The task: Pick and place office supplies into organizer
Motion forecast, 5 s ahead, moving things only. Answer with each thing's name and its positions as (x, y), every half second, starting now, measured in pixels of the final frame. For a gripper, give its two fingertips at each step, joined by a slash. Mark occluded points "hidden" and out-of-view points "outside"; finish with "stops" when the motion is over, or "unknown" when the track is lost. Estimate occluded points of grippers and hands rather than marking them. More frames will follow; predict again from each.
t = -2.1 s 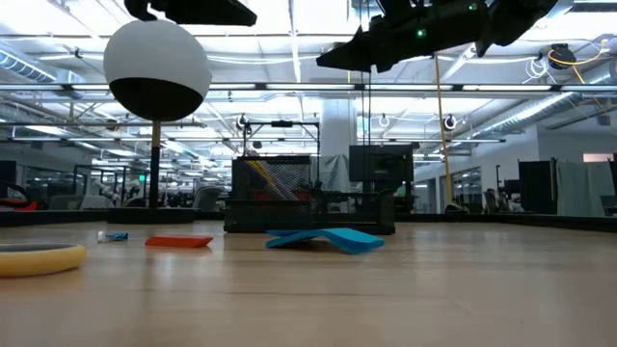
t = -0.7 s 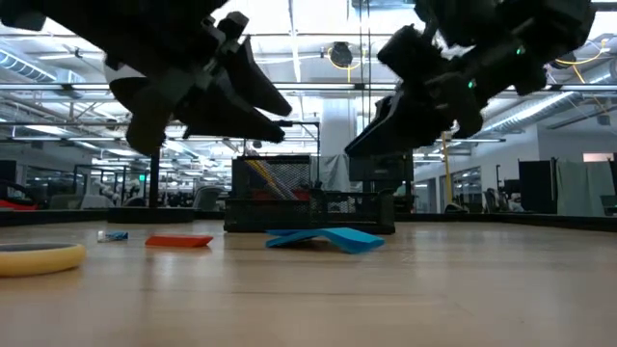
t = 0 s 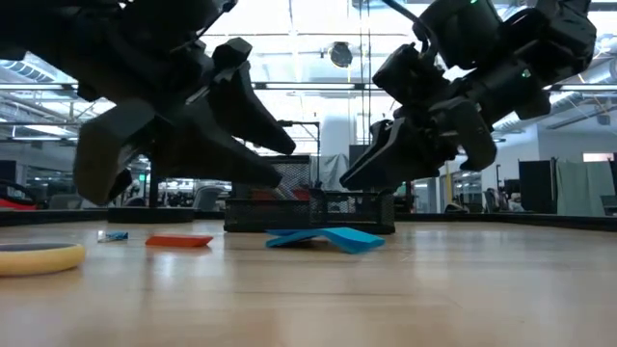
blue sticky note pad: (326, 239) (326, 239) (326, 239) (326, 239) (326, 239) (326, 239) (326, 239) (328, 238) (329, 238) (321, 233) (313, 226)
yellow ring-shaped handle: (39, 259) (39, 259) (39, 259) (29, 261) stops
robot's left gripper: (294, 146)/(281, 175) (328, 174)/(317, 217) (323, 191)/(310, 233) (310, 197)/(292, 223) (319, 193)/(304, 219) (325, 202)/(310, 226) (333, 217)/(318, 243) (337, 214)/(326, 239) (338, 217)/(327, 241) (338, 218)/(327, 242) (333, 223)/(327, 234)
robot's right gripper: (354, 177)/(350, 177) (357, 179)/(354, 179) (359, 181)/(355, 181) (360, 183)/(357, 183) (362, 185)/(358, 185) (362, 185)/(359, 185) (362, 186)/(359, 185) (362, 185)/(359, 185) (371, 203)/(368, 202) (357, 230)/(355, 228) (358, 231)/(355, 228)

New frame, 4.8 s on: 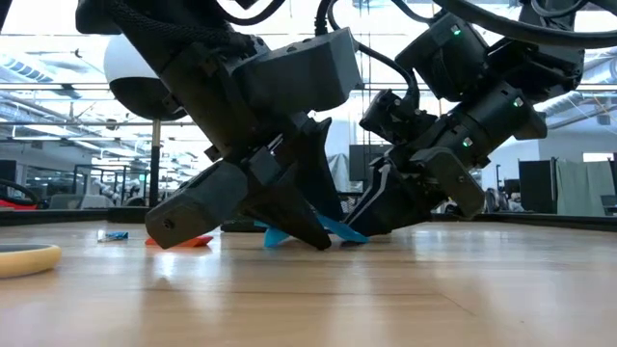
blue sticky note pad: (312, 228) (313, 221) (306, 193) (318, 155) (330, 147) (341, 147) (353, 147) (348, 181) (346, 210) (348, 221) (348, 221)
robot's left gripper: (337, 216)/(326, 240) (331, 223)/(330, 224) (323, 189)/(323, 190) (329, 149)/(329, 150) (363, 115)/(363, 116) (363, 135)/(363, 136) (360, 140)/(360, 141) (358, 137)/(360, 148) (356, 132)/(358, 145) (355, 121)/(356, 136) (361, 112)/(362, 128)
robot's right gripper: (357, 231)/(355, 228) (358, 231)/(355, 228) (364, 182)/(361, 182) (369, 95)/(368, 96) (381, 50)/(382, 51) stops

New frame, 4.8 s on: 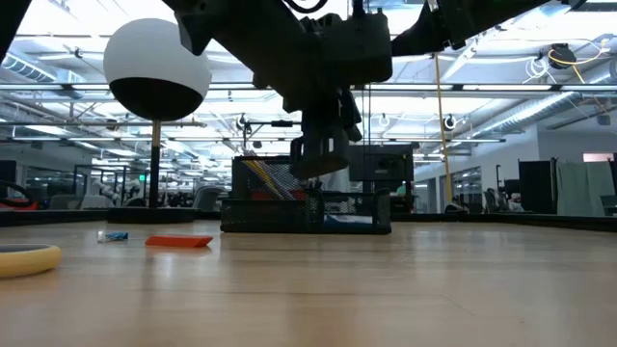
robot's left gripper: (358, 116)/(359, 132) (357, 87)/(359, 103) (303, 61)/(297, 66) (248, 108)/(233, 108) (204, 138)/(186, 134) (176, 185)/(155, 184) (209, 178)/(178, 177) (211, 179)/(182, 177) (192, 261)/(161, 269) (189, 258)/(166, 263) (179, 253)/(170, 255)

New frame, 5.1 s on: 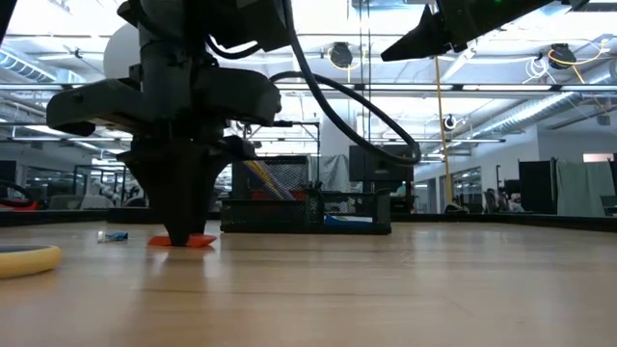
orange eraser: (181, 240) (202, 176) (243, 166) (262, 159) (270, 187) (277, 214) (281, 226) stops
robot's left gripper: (182, 243)/(173, 245) (212, 174)/(205, 174) (249, 161)/(246, 164) (267, 153)/(266, 157) (269, 152)/(267, 158) (270, 151)/(268, 158) (236, 164)/(228, 169) (163, 175)/(147, 174) (136, 187)/(116, 187) (136, 209)/(116, 211) (137, 209)/(117, 211)

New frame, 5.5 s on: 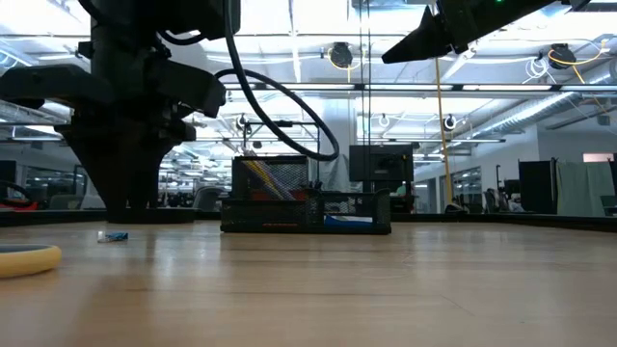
small blue binder clip: (114, 236) (115, 232) (115, 232) (123, 228) (134, 220) (188, 172) (243, 132) (267, 137) (276, 140) stops
robot's left gripper: (139, 210)/(120, 213) (123, 251)/(100, 258) (124, 252)/(107, 257) (120, 254)/(116, 255) (123, 246)/(122, 247) (173, 179)/(173, 179) (262, 129)/(261, 129) (277, 144)/(277, 144) stops

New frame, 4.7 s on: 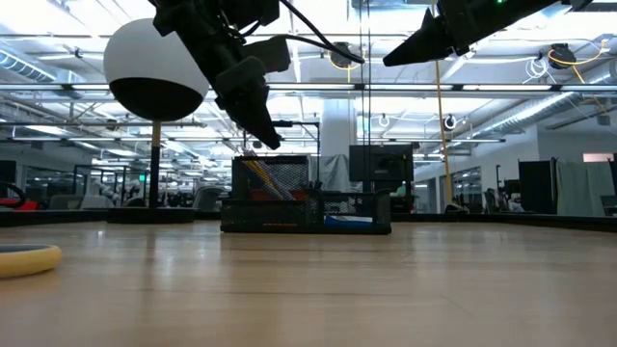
small blue binder clip: (276, 140) (280, 137) (281, 136) (283, 134) (284, 132) (287, 130) (287, 132) hidden hidden hidden hidden
robot's left gripper: (276, 147)/(277, 146) (281, 143)/(283, 143) (283, 142)/(285, 141) (284, 141)/(286, 140) (285, 140)/(286, 138) (289, 136)/(291, 134) (289, 137)/(291, 134) (288, 138)/(291, 133) (289, 137)/(293, 132) (296, 130)/(298, 126) (296, 130)/(299, 126)
robot's right gripper: (387, 60)/(388, 61) (387, 60)/(388, 61) (387, 60)/(388, 61) (387, 60)/(388, 61) (387, 60)/(388, 61) (387, 60)/(388, 61) (387, 60)/(388, 61) (387, 60)/(388, 61) (387, 60)/(388, 61) (373, 92)/(373, 92) (337, 105)/(337, 104)

